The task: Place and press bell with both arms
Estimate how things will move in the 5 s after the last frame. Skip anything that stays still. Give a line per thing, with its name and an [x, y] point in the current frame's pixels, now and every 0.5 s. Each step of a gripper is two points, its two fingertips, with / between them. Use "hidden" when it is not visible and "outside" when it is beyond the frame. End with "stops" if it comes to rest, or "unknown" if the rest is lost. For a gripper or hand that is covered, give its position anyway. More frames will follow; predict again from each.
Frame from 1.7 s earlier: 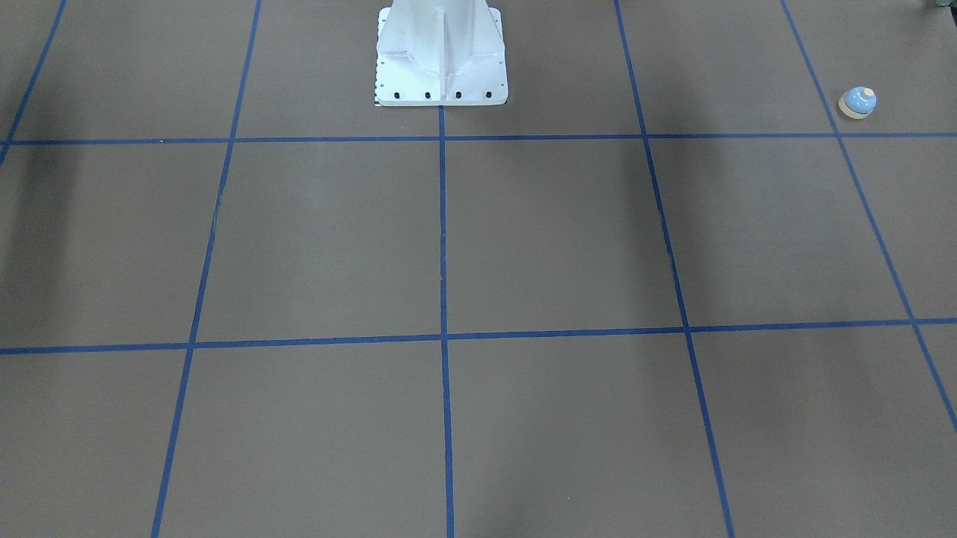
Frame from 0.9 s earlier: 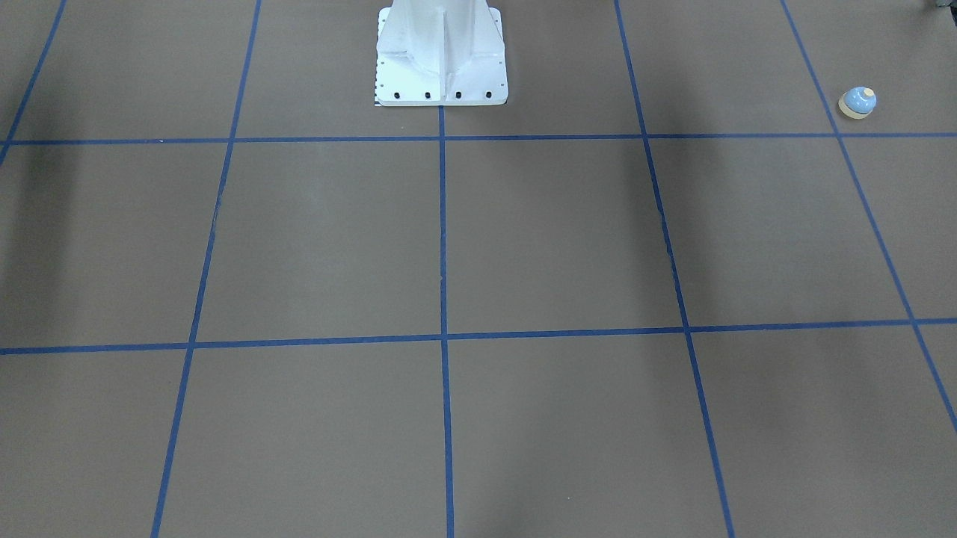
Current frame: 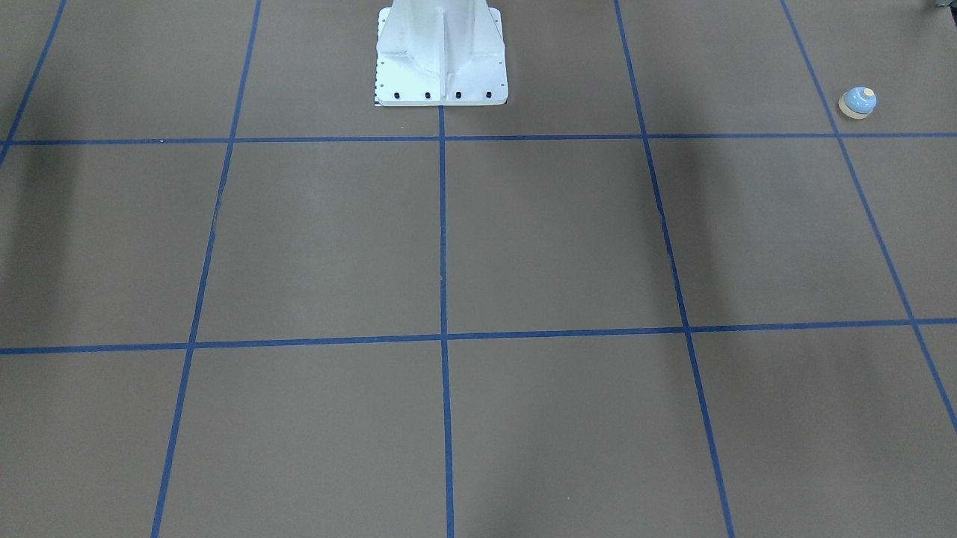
robot's left gripper: outside outside/[932, 209] [923, 183]/[877, 171] [896, 134]/[855, 121] [887, 109]/[847, 100] [867, 104]/[828, 97] [867, 100]/[828, 93] [867, 99]/[828, 91] [864, 98]/[825, 90] [855, 97]/[828, 91] [848, 96]/[821, 89]

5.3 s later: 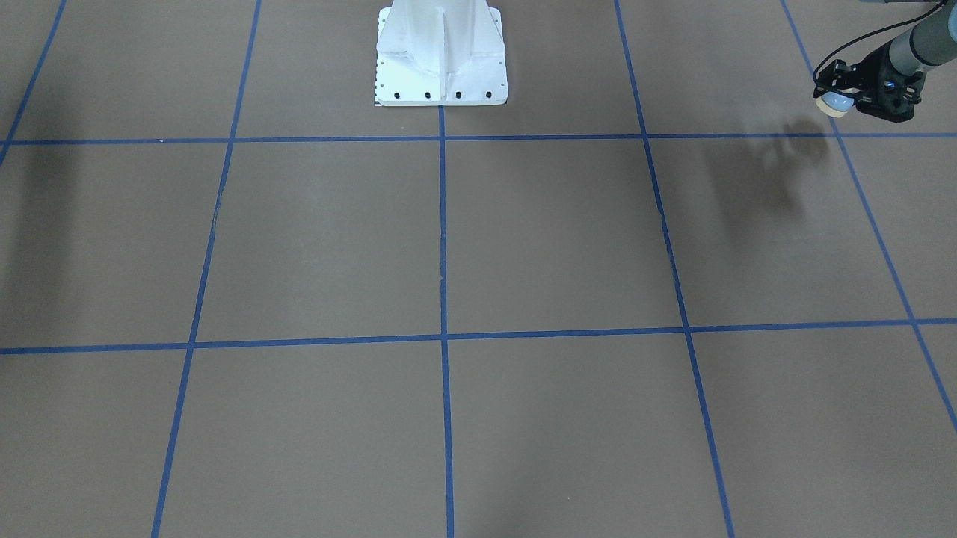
light blue desk bell: [834, 100] [786, 143] [732, 185] [671, 209] hidden hidden hidden hidden hidden [450, 284] [450, 284]
robot's left gripper: [834, 99]/[806, 90] [796, 132]/[767, 123] [740, 180]/[708, 172] [643, 209]/[607, 204] [525, 253]/[488, 253] [474, 266]/[438, 266] [463, 269]/[426, 269] [470, 270]/[419, 271] [506, 298]/[448, 302] [591, 322]/[529, 325] [735, 298]/[672, 287]
robot's right gripper: outside outside outside outside outside outside outside outside outside outside [145, 250]/[69, 277]

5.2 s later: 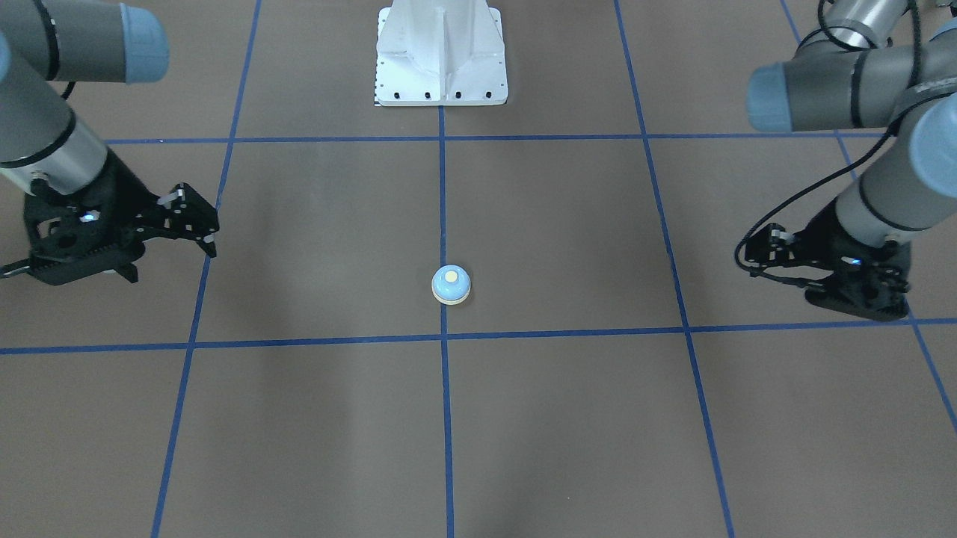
robot's left gripper: [800, 286]/[737, 270] [956, 251]/[891, 234] outside outside outside stops
robot's right gripper: [205, 249]/[133, 272] [343, 252]/[276, 266] [435, 260]/[373, 270] [467, 260]/[412, 269] [461, 266]/[437, 271] [445, 269]/[445, 269] [445, 270]/[445, 270] [443, 269]/[443, 269] [446, 268]/[446, 268] [447, 273]/[446, 274] [370, 292]/[327, 298]

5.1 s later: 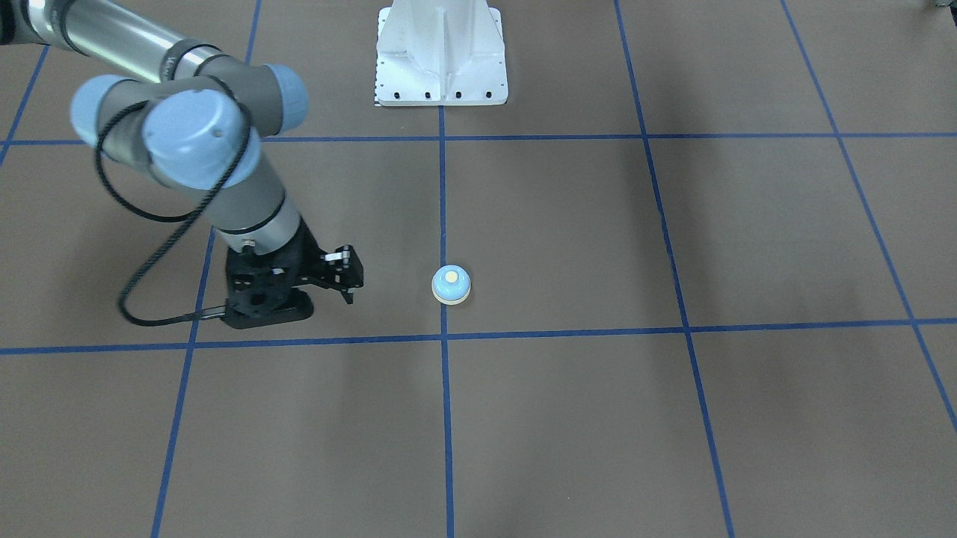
robot's right gripper: [352, 294]/[302, 301] [151, 306]/[78, 324] outside outside outside outside outside outside outside stops

